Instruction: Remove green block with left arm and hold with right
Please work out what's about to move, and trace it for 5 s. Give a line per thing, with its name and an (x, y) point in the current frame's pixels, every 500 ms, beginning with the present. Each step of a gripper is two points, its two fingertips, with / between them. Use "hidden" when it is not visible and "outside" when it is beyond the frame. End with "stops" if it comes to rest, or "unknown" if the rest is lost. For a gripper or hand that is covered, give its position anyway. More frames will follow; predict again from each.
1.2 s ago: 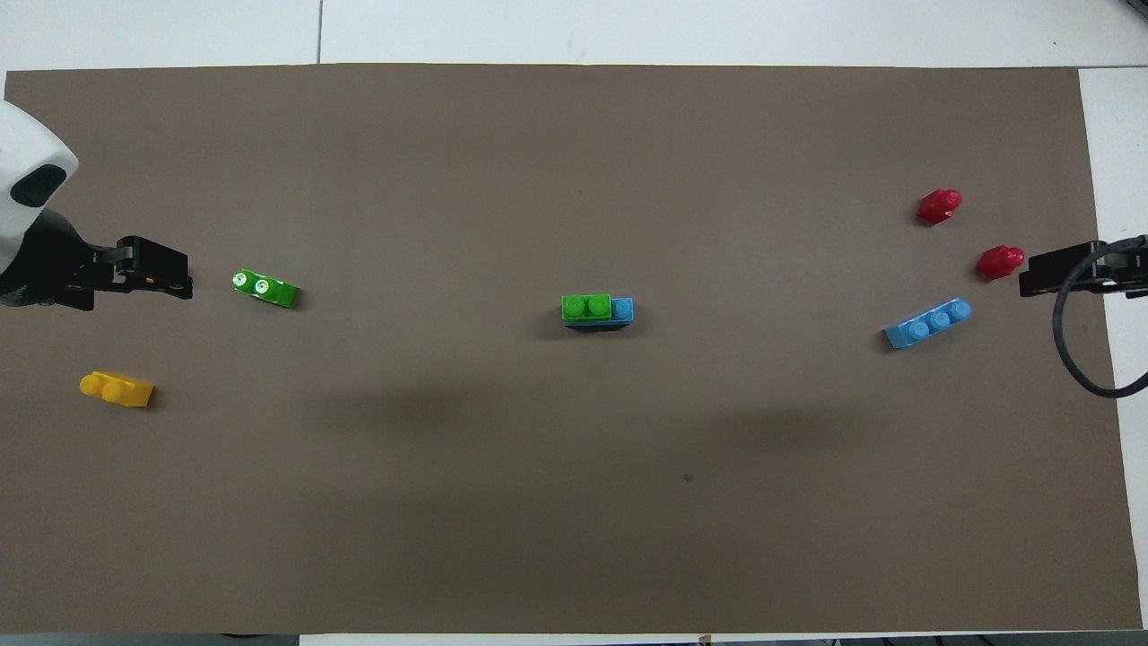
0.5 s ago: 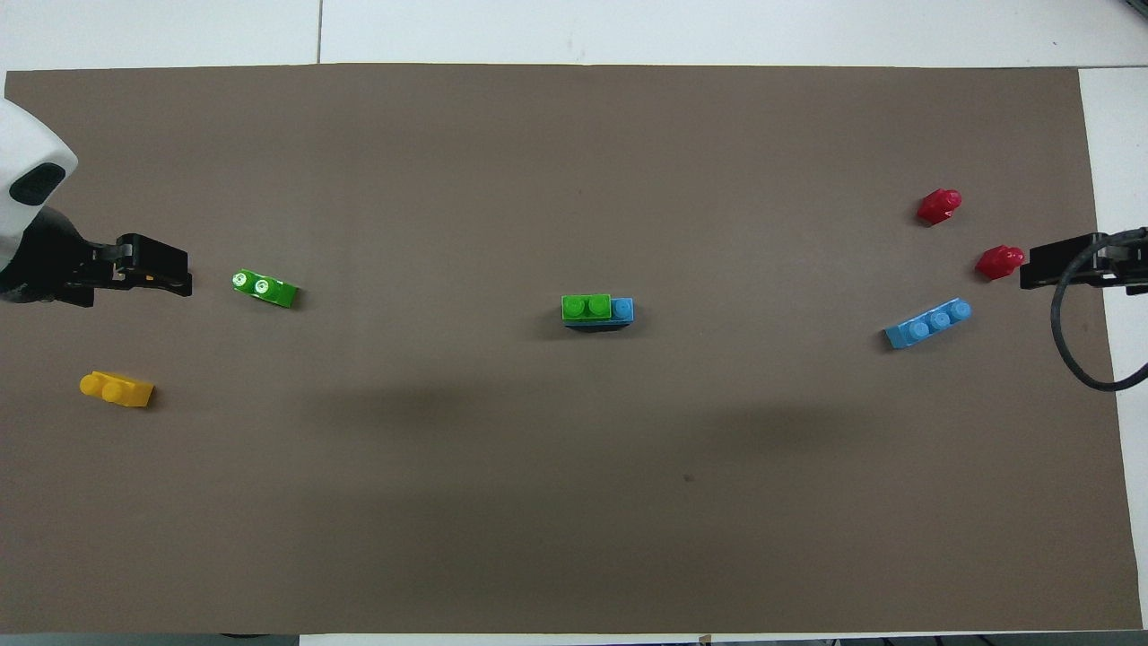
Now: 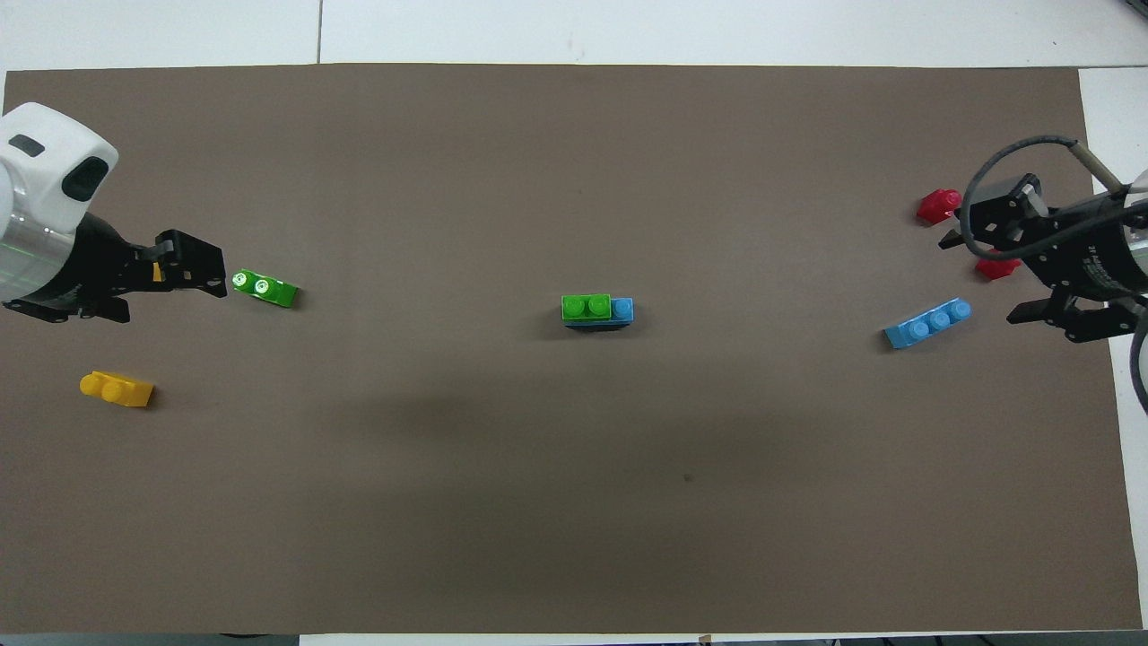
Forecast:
green two-stud block: (587, 307) (587, 307) (587, 307) (587, 307) (587, 307) (587, 307) hidden hidden hidden hidden (360, 348)
long blue block: (599, 312) (599, 312) (599, 312) (599, 312) (599, 312) (599, 312) (599, 312) (599, 311) (599, 310) (616, 302) (711, 266)
robot's left gripper: (217, 286)/(125, 311) (353, 263)/(295, 330) (470, 257)/(457, 336) (531, 263)/(539, 333) (566, 269)/(578, 334) (566, 260)/(579, 324) (578, 281)/(589, 344) (583, 304)/(588, 329) (583, 300)/(588, 323) (532, 289)/(534, 316) (360, 334)/(351, 361)
robot's right gripper: (1012, 310)/(948, 241) (875, 299)/(851, 225) (729, 292)/(719, 224) (671, 324)/(665, 259) (660, 346)/(655, 281) (633, 345)/(630, 284) (624, 343)/(622, 282) (623, 327)/(623, 292) (623, 320)/(623, 297) (624, 317)/(623, 294) (733, 269)/(729, 245)

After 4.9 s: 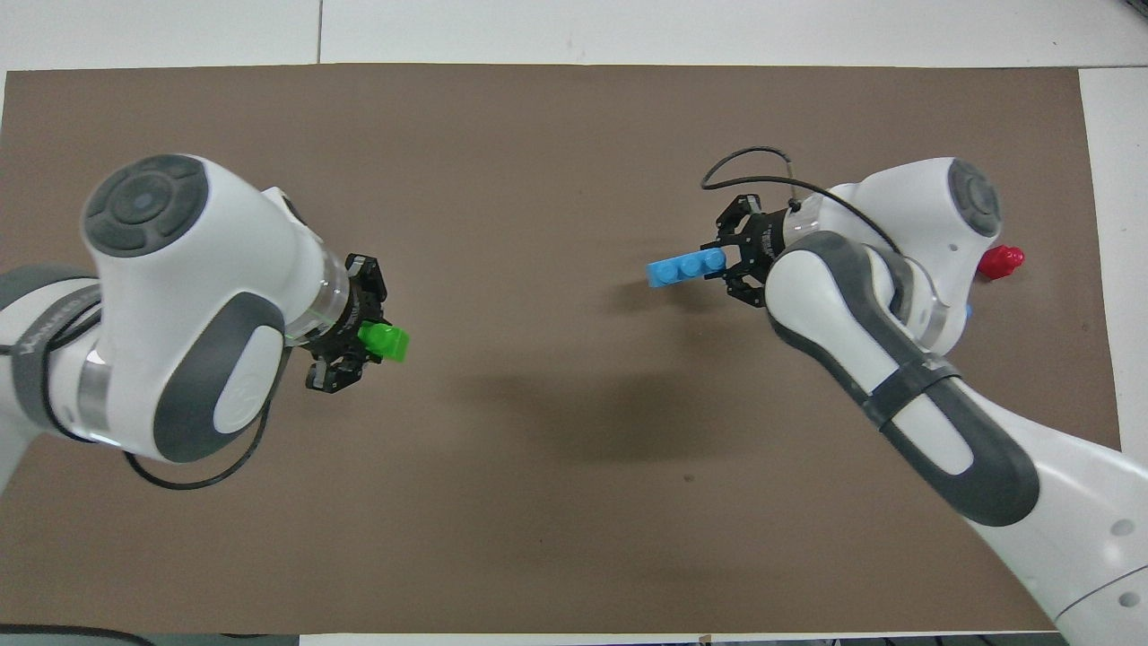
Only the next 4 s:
green two-stud block: (382, 341) (253, 381) (232, 387) (256, 382) stops
long blue block: (687, 267) (838, 263) (886, 268) (872, 263) stops
robot's left gripper: (387, 324)/(379, 352) (254, 365)/(232, 384) (250, 373)/(226, 376) (272, 381)/(248, 382) (247, 351)/(176, 354) (145, 322)/(55, 326) (181, 297)/(90, 295) (159, 281)/(66, 281) (158, 282)/(65, 282)
robot's right gripper: (705, 275)/(702, 251) (874, 270)/(869, 246) (900, 273)/(893, 250) (889, 264)/(883, 242) (887, 270)/(877, 238) (921, 264)/(902, 202) (983, 230)/(940, 168) (1061, 233)/(975, 201) (1105, 274)/(1005, 267)

